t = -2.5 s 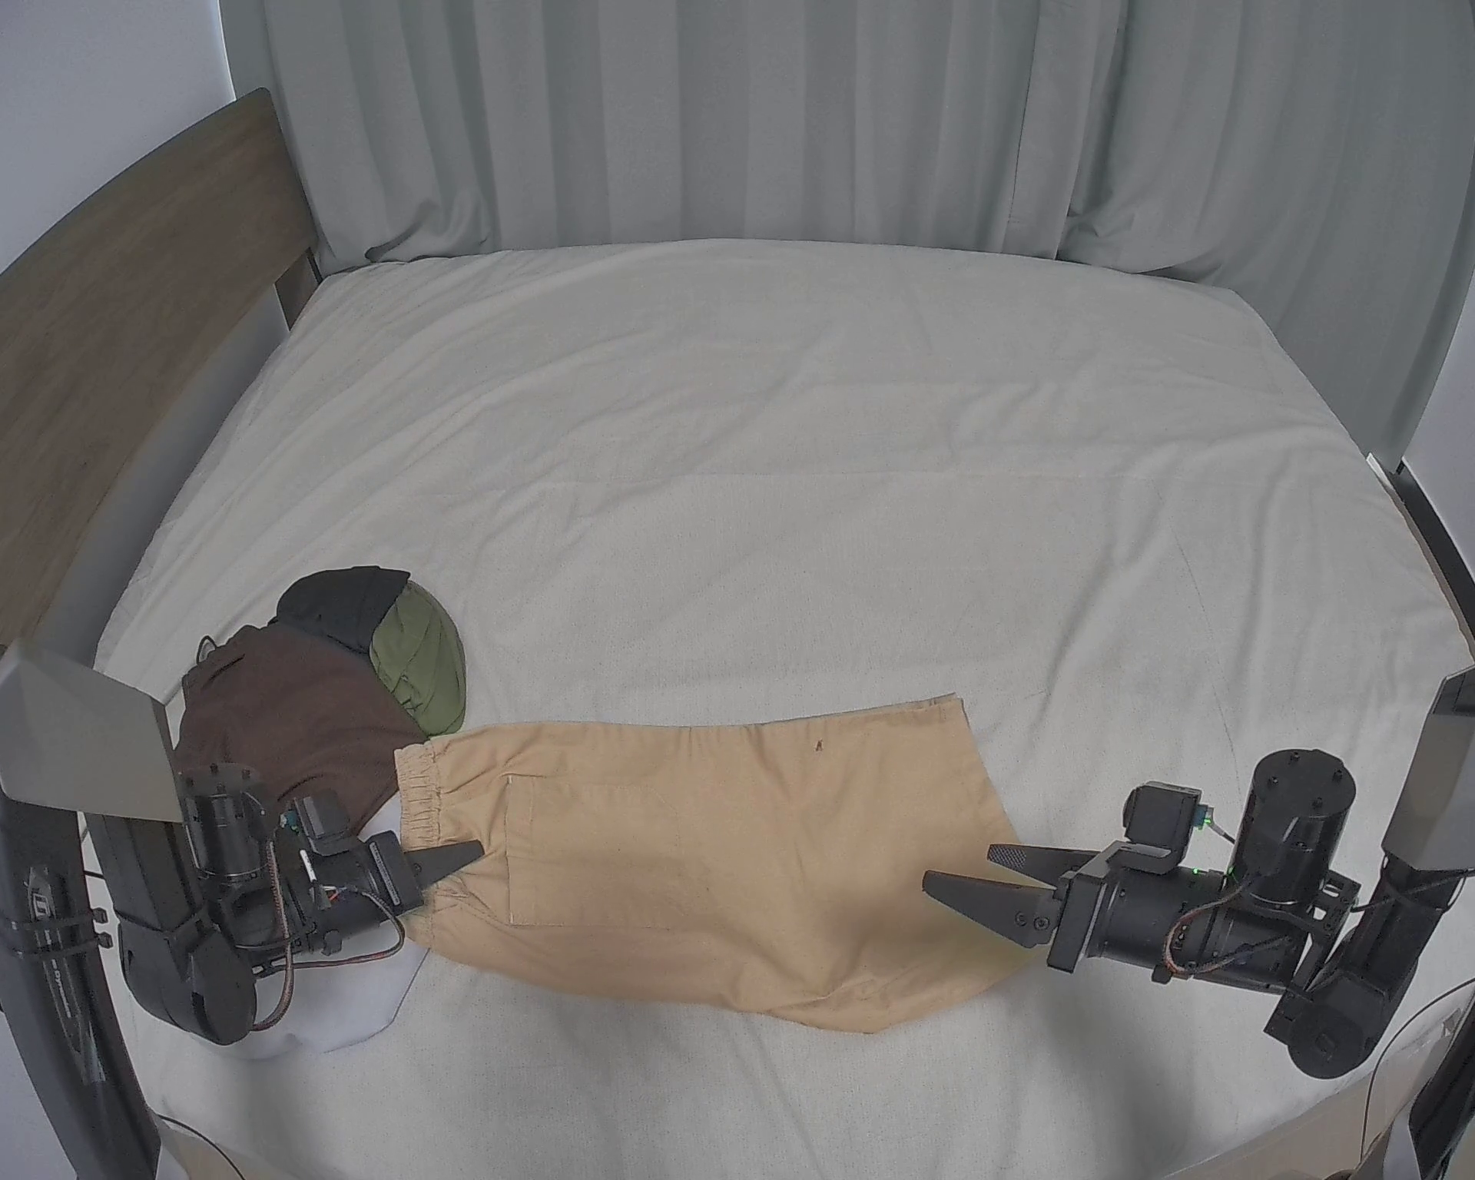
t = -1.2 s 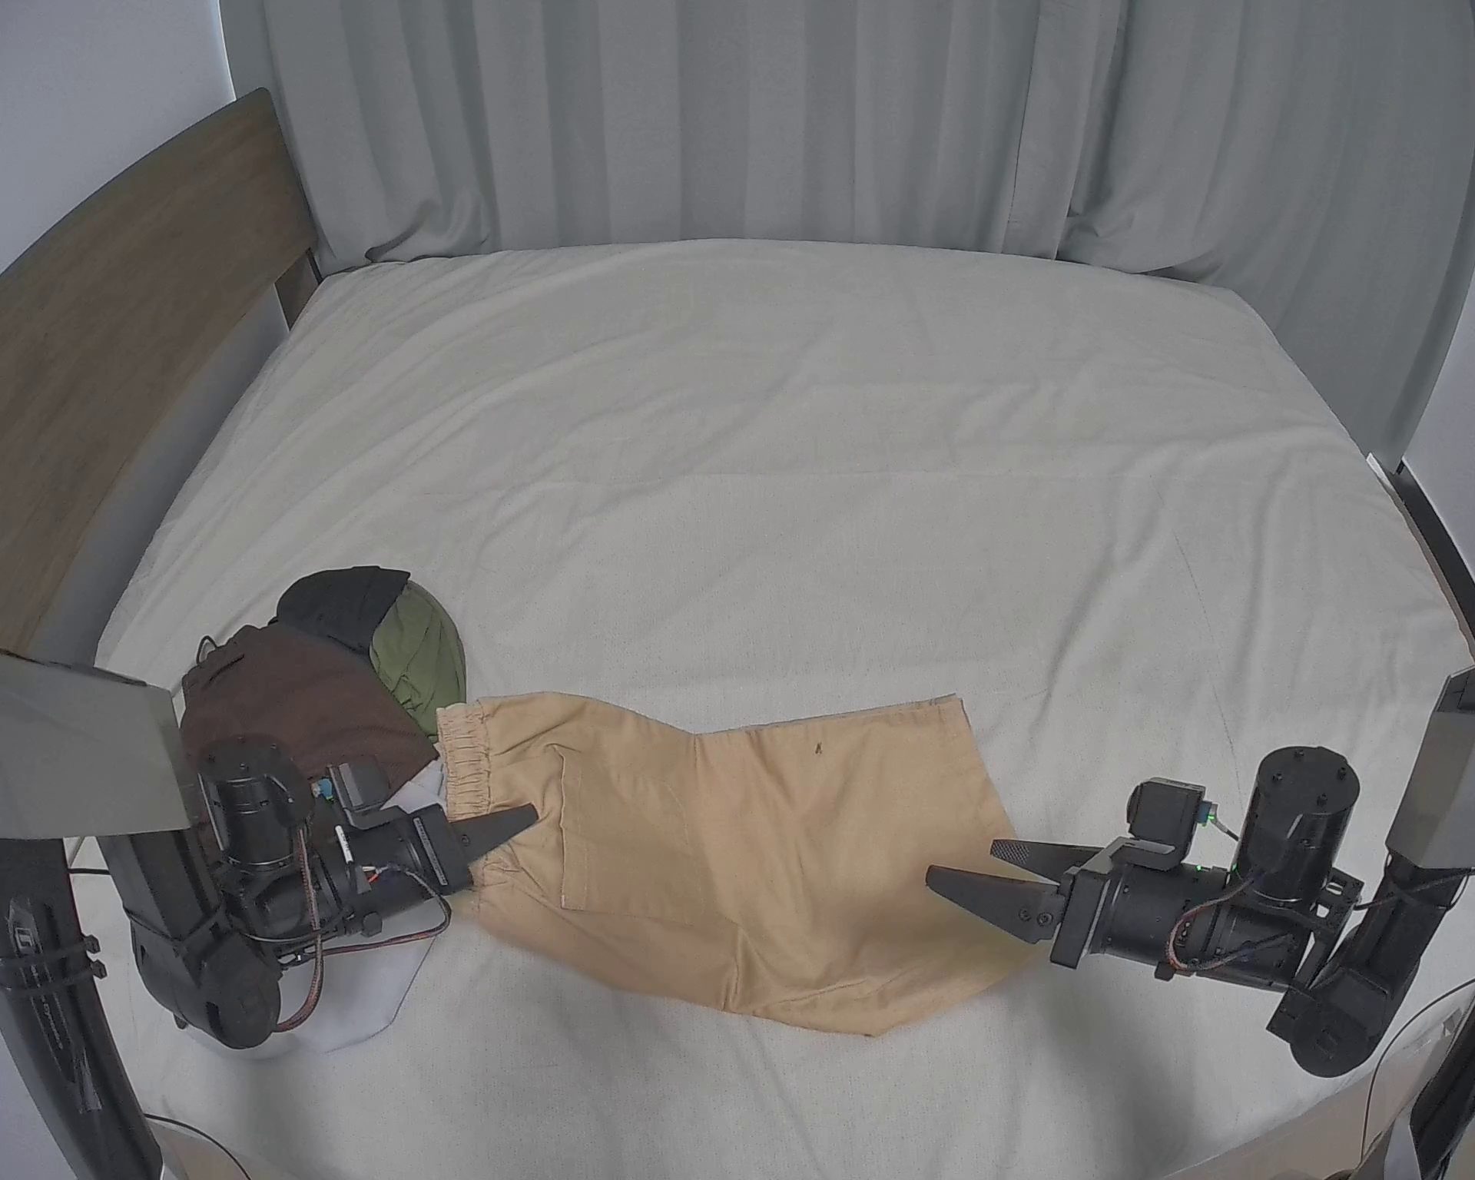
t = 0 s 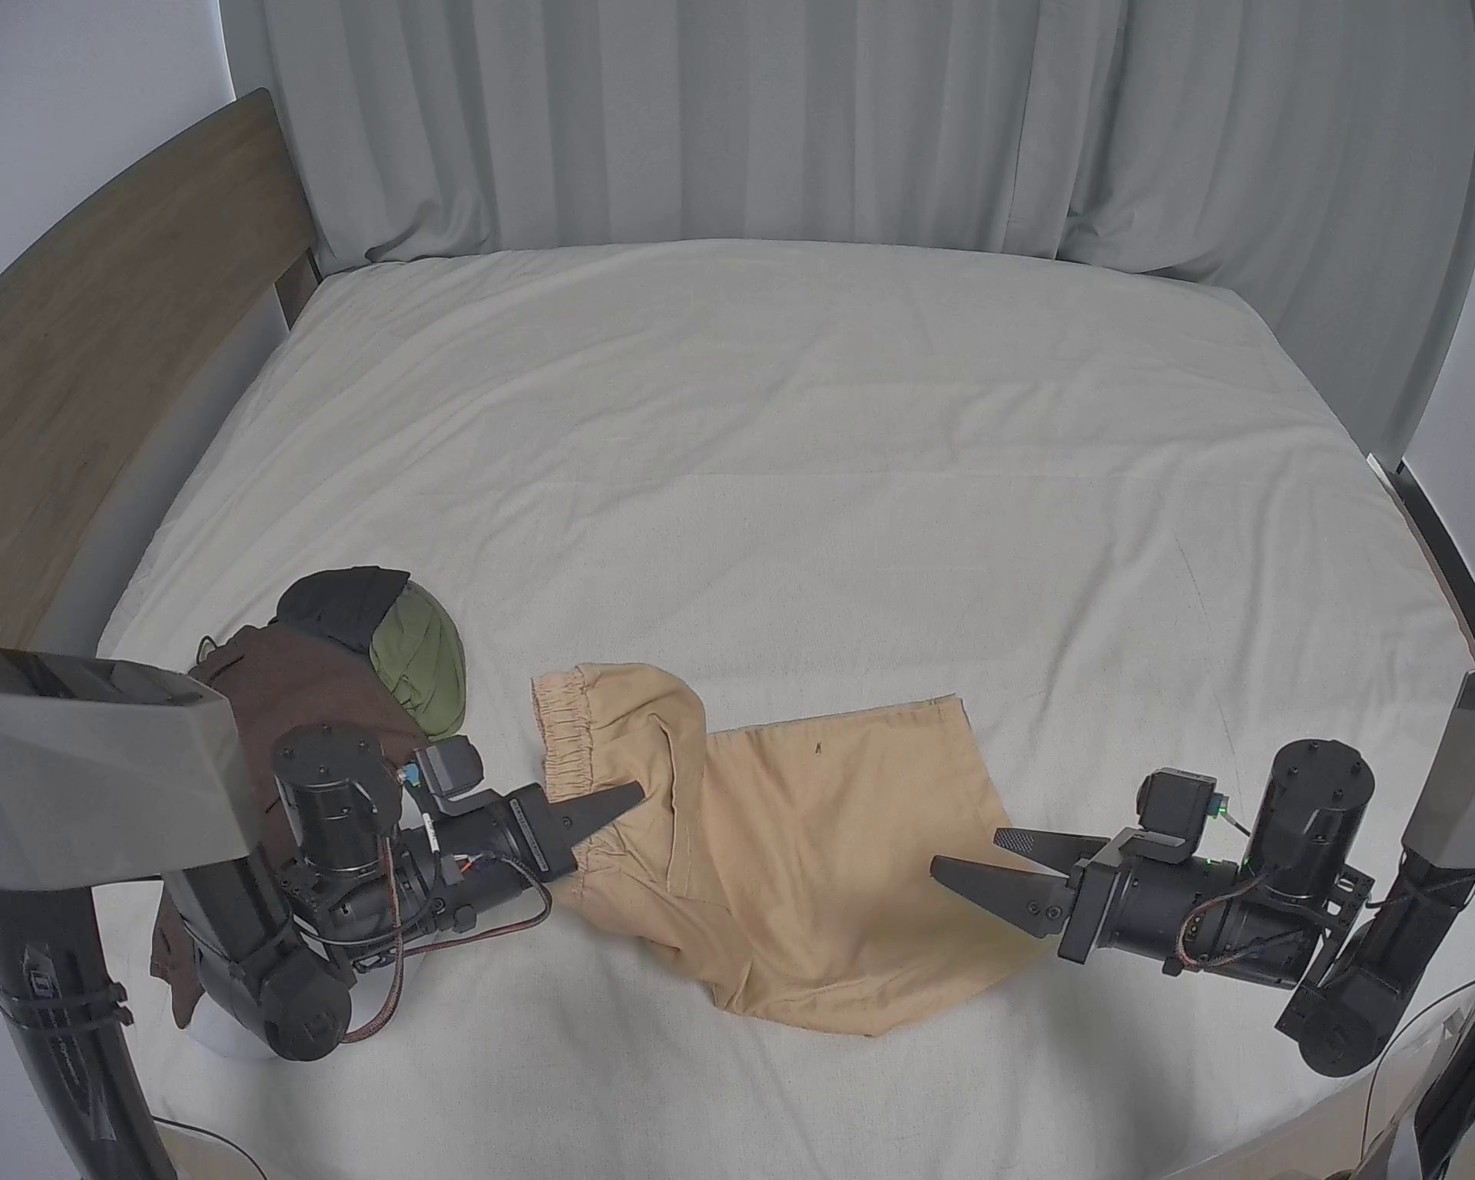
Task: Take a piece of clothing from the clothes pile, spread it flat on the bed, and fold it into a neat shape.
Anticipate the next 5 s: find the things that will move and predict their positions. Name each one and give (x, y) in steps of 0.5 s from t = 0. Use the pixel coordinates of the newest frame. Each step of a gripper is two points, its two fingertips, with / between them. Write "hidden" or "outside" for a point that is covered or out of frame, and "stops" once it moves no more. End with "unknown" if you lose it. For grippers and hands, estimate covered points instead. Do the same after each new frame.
tan shorts: (784, 848) (794, 845) (811, 841) (832, 842) (843, 849) (853, 855) (864, 861) (873, 867) stops
robot's left gripper: (631, 798)/(639, 794) (662, 790)/(670, 786) (707, 779)/(715, 775) (764, 784)/(772, 780) (826, 794)/(834, 790) (854, 805)/(863, 802) (855, 821)/(873, 814) (822, 806)/(895, 776) (725, 774)/(814, 772) (589, 722)/(688, 790) (534, 751)/(624, 841)
robot's right gripper: (937, 861)/(999, 831) (941, 852)/(1003, 823) (955, 829)/(1018, 800) (977, 787)/(1038, 767) (991, 751)/(1050, 736) (995, 740)/(1055, 727) (995, 740)/(1054, 727) (988, 750)/(1048, 737) (961, 786)/(1023, 779) (941, 809)/(1002, 809) (924, 840)/(992, 842)

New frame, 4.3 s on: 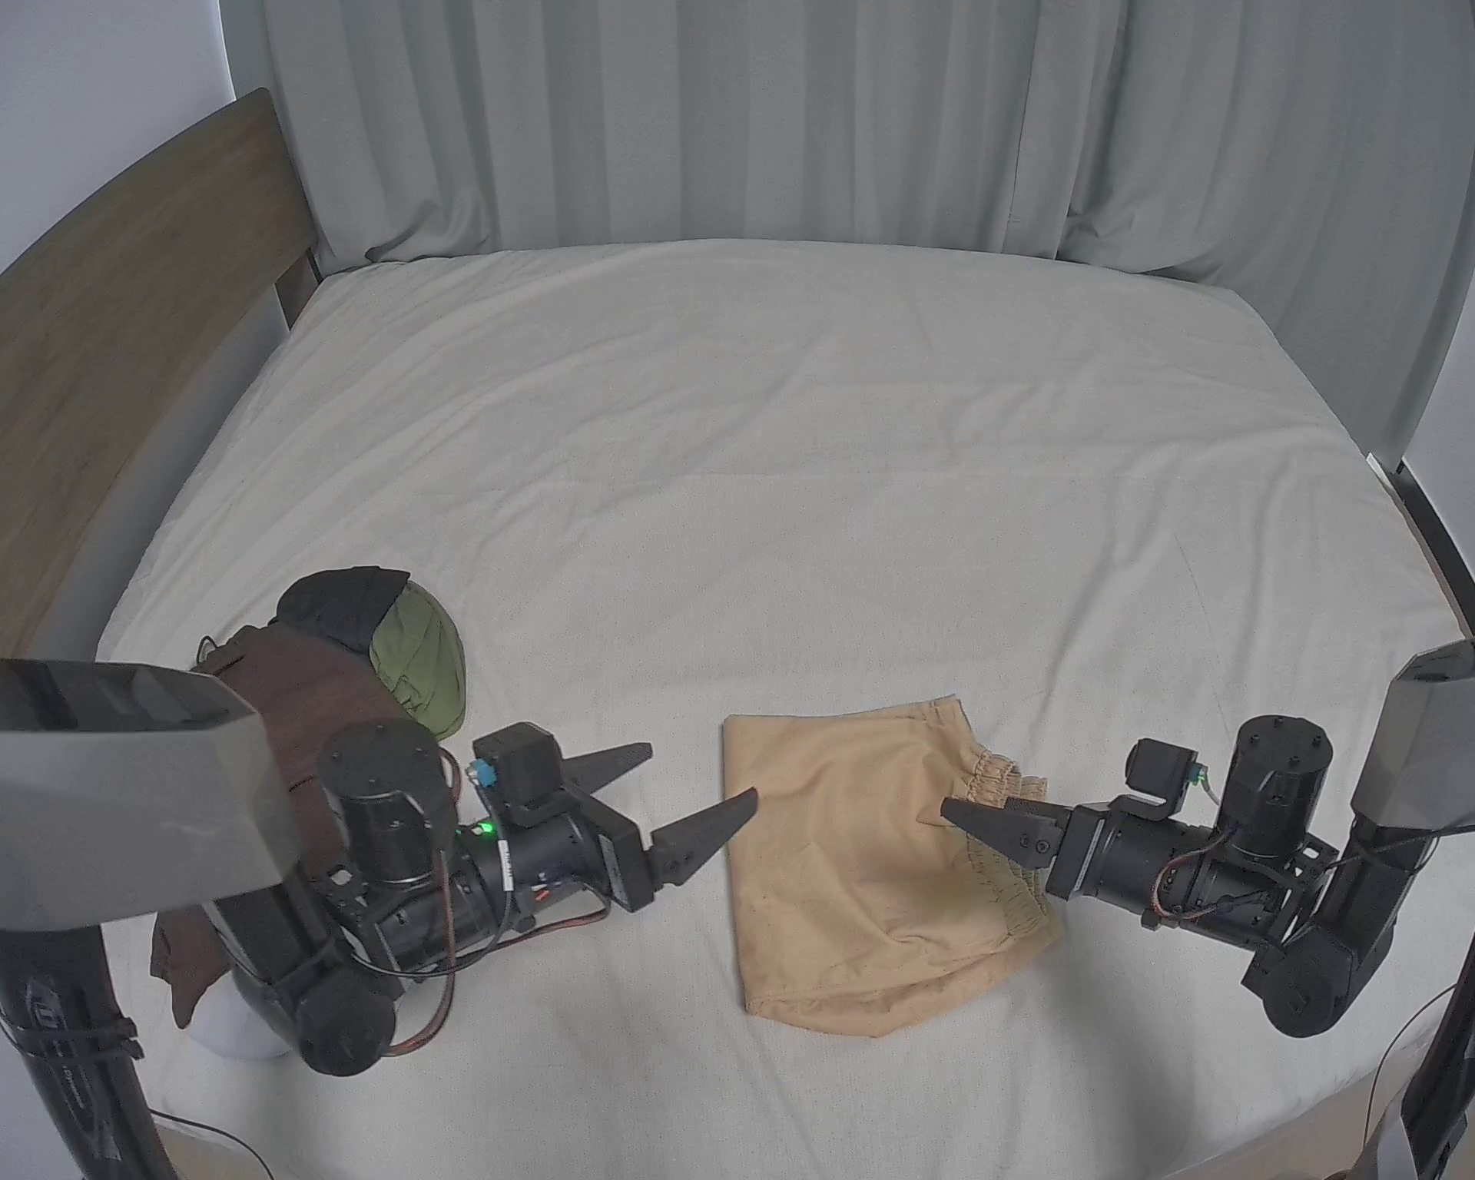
robot's left gripper: (650, 753)/(752, 800) (541, 743)/(632, 828) (527, 753)/(618, 845) (536, 769)/(626, 862) (538, 776)/(628, 870) stops
robot's right gripper: (947, 801)/(1009, 798) (933, 823)/(998, 825) (917, 856)/(986, 857) (922, 932)/(996, 929) (918, 925)/(992, 920) (909, 803)/(980, 811) (912, 802)/(983, 816) (923, 780)/(993, 798) (922, 792)/(994, 809) (950, 846)/(1022, 846) (973, 885)/(1047, 882)

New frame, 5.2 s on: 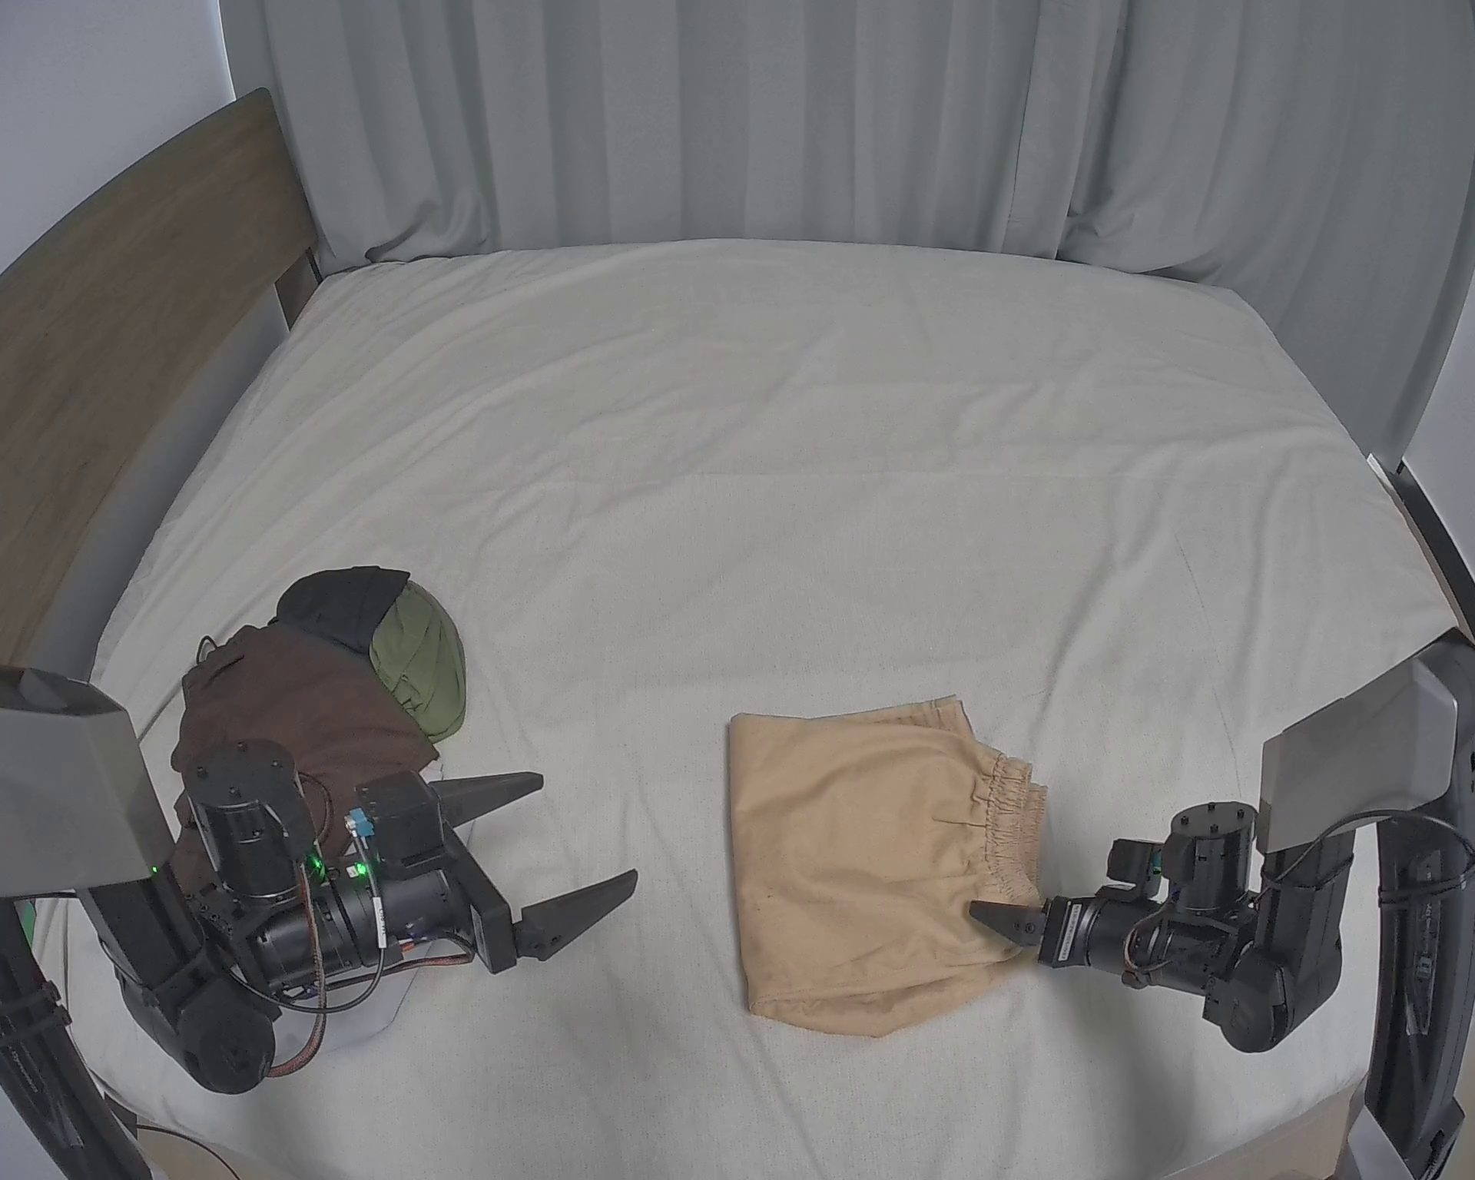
tan shorts: (878, 867) (878, 867) (878, 867) (873, 862) (868, 858) (862, 851) (856, 844) (849, 825) (842, 786) (839, 724) (821, 646)
robot's left gripper: (542, 785)/(631, 879) (542, 787)/(631, 881) (541, 788)/(630, 882) (541, 788)/(630, 883) (541, 786)/(629, 881) (540, 784)/(629, 880) (538, 783)/(627, 878) (522, 777)/(612, 872) (503, 767)/(593, 857) stops
robot's right gripper: (975, 902)/(1048, 900) (953, 912)/(1024, 917) (944, 902)/(1012, 909) (972, 907)/(986, 908) (955, 878)/(968, 878) (934, 860)/(948, 859) (924, 847)/(938, 846) (911, 822)/(925, 820) (905, 742)/(917, 742) (904, 659)/(914, 659) (892, 570)/(900, 574)

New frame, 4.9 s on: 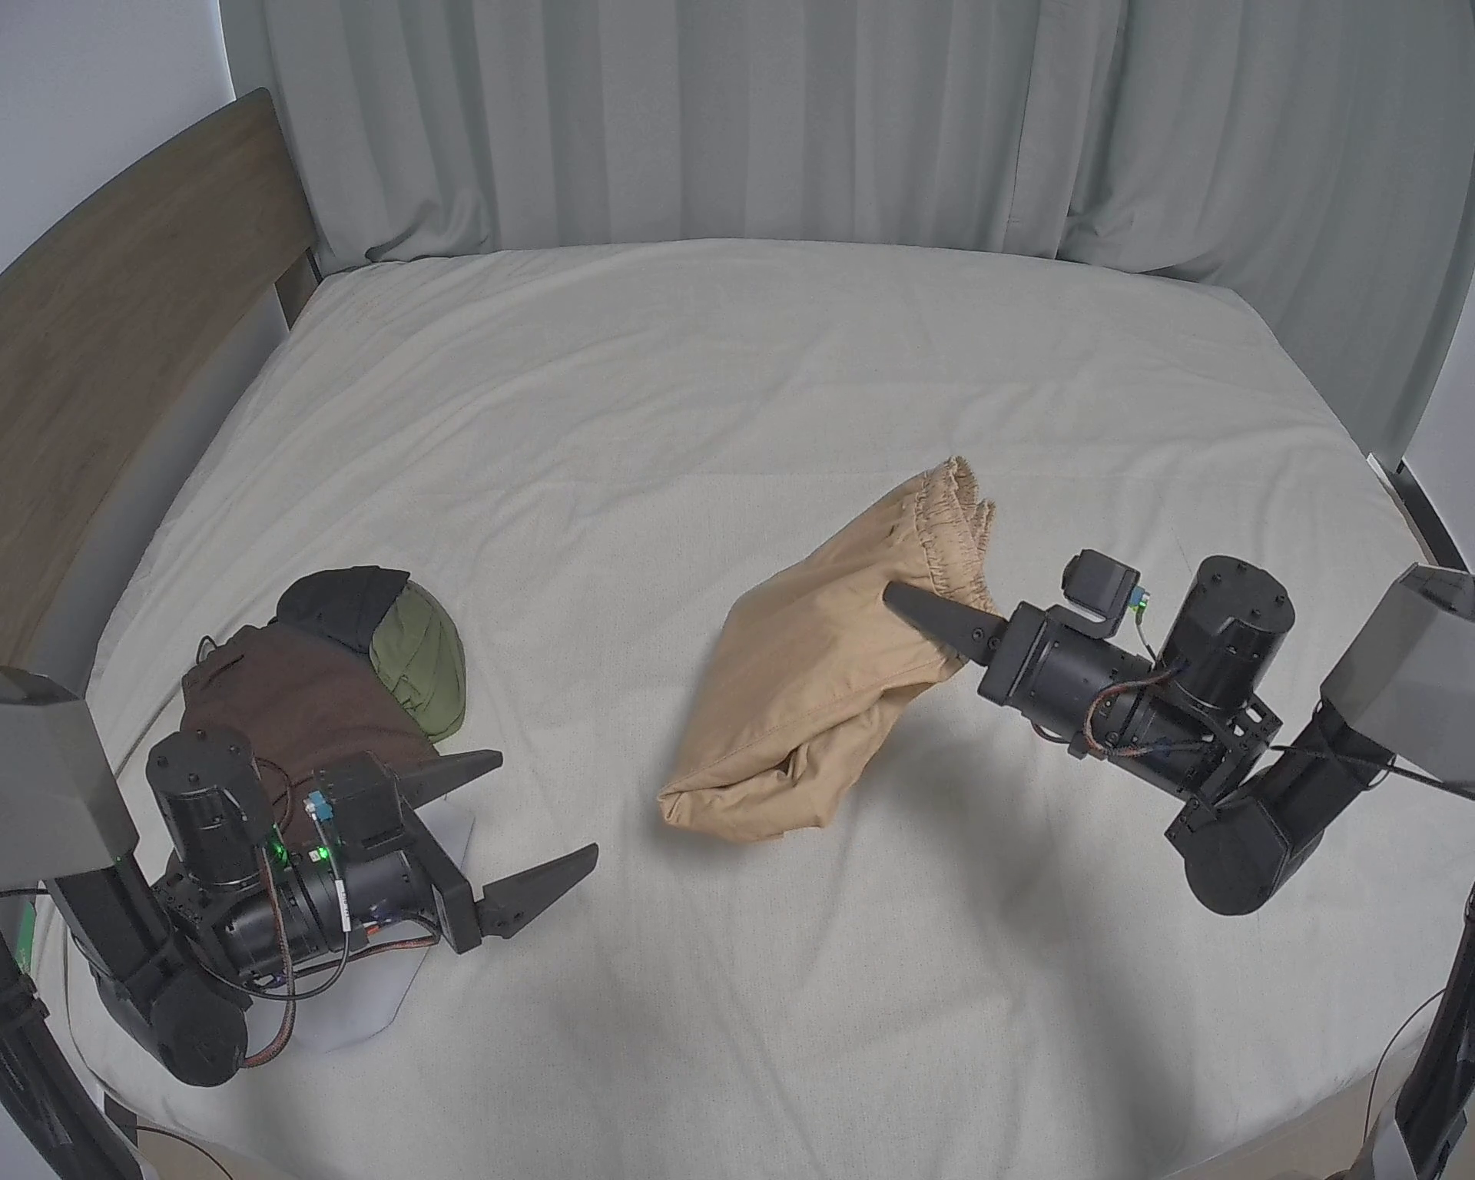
tan shorts: (823, 659) (814, 592) (809, 535) (795, 516) (786, 604) (800, 632) (804, 638) (809, 645) stops
robot's right gripper: (892, 585)/(900, 589) (870, 509)/(878, 516) (861, 457)/(870, 466) (844, 445)/(854, 454) (848, 558)/(858, 565) (873, 629)/(883, 635) (866, 658)/(907, 680) (922, 656)/(974, 682) (905, 621)/(956, 644) (867, 677)/(920, 694) (869, 680)/(921, 694)

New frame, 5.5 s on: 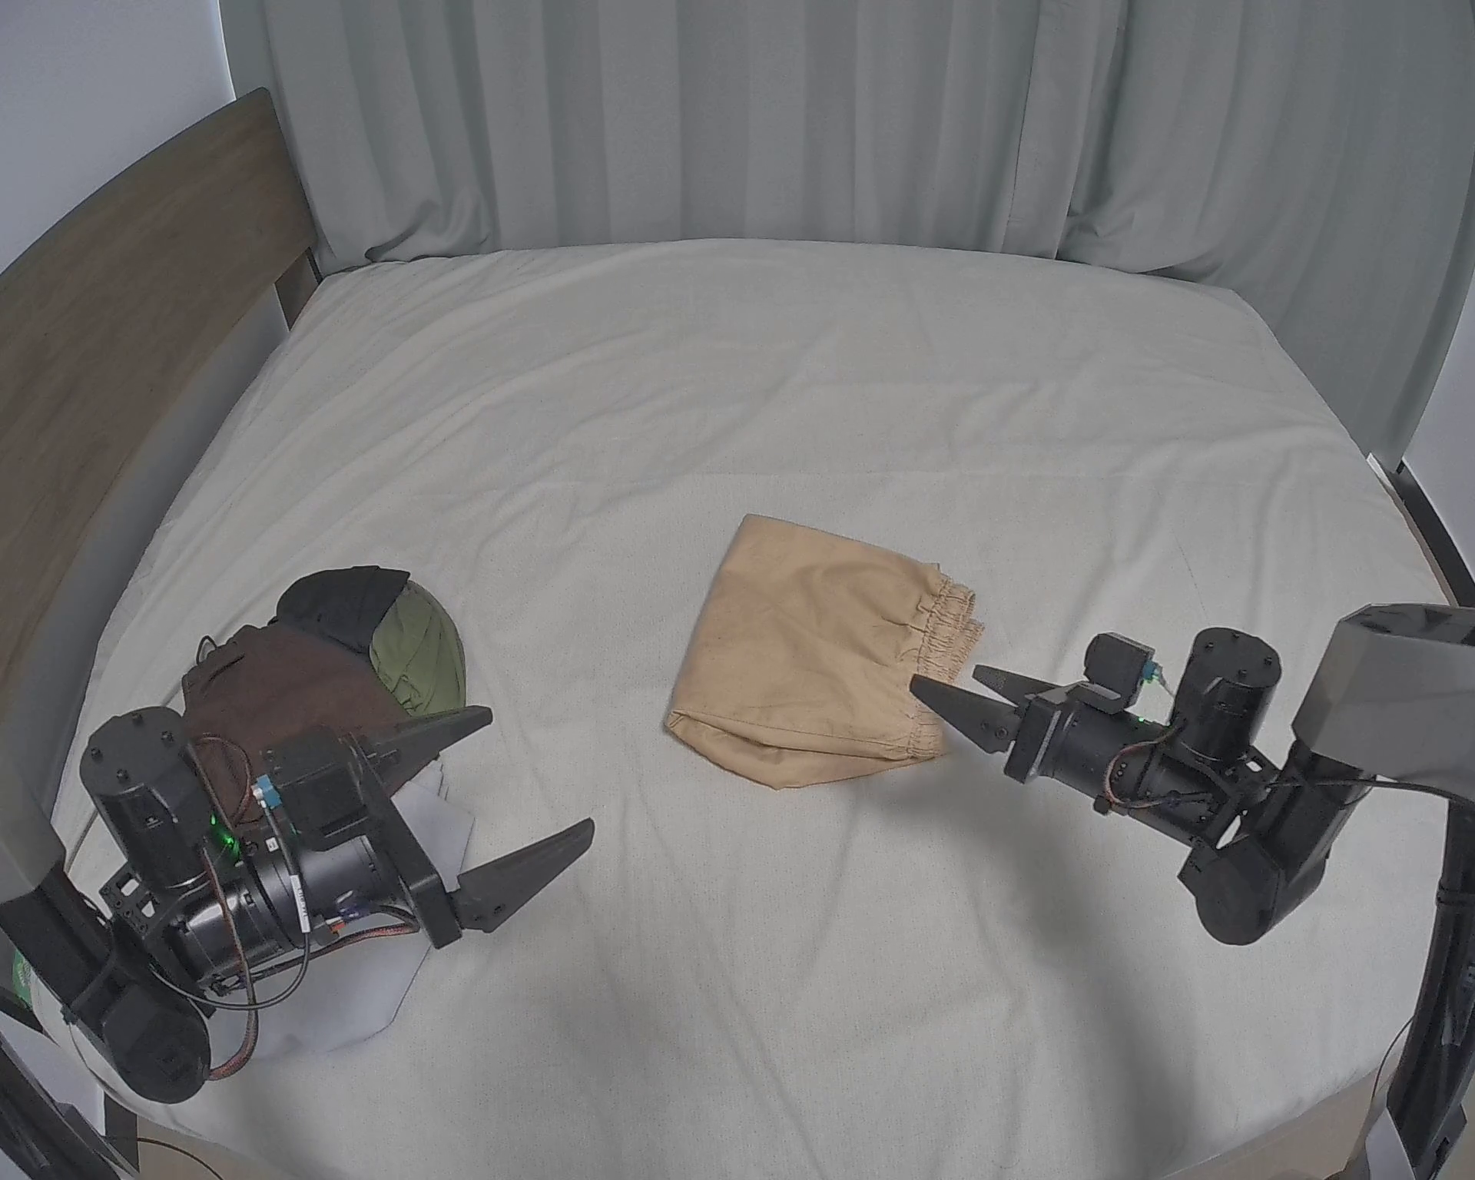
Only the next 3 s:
robot's left gripper: (489, 721)/(586, 830) (488, 753)/(586, 893) (424, 789)/(524, 1008) (232, 838)/(338, 1023) (104, 919)/(217, 1063) (95, 981)/(216, 1090) (88, 984)/(208, 1088)
robot's right gripper: (917, 678)/(978, 667) (1018, 677)/(1086, 629) (1187, 655)/(1246, 582) (1396, 684)/(1430, 594) (1469, 919)/outside (1414, 963)/outside (1412, 957)/outside

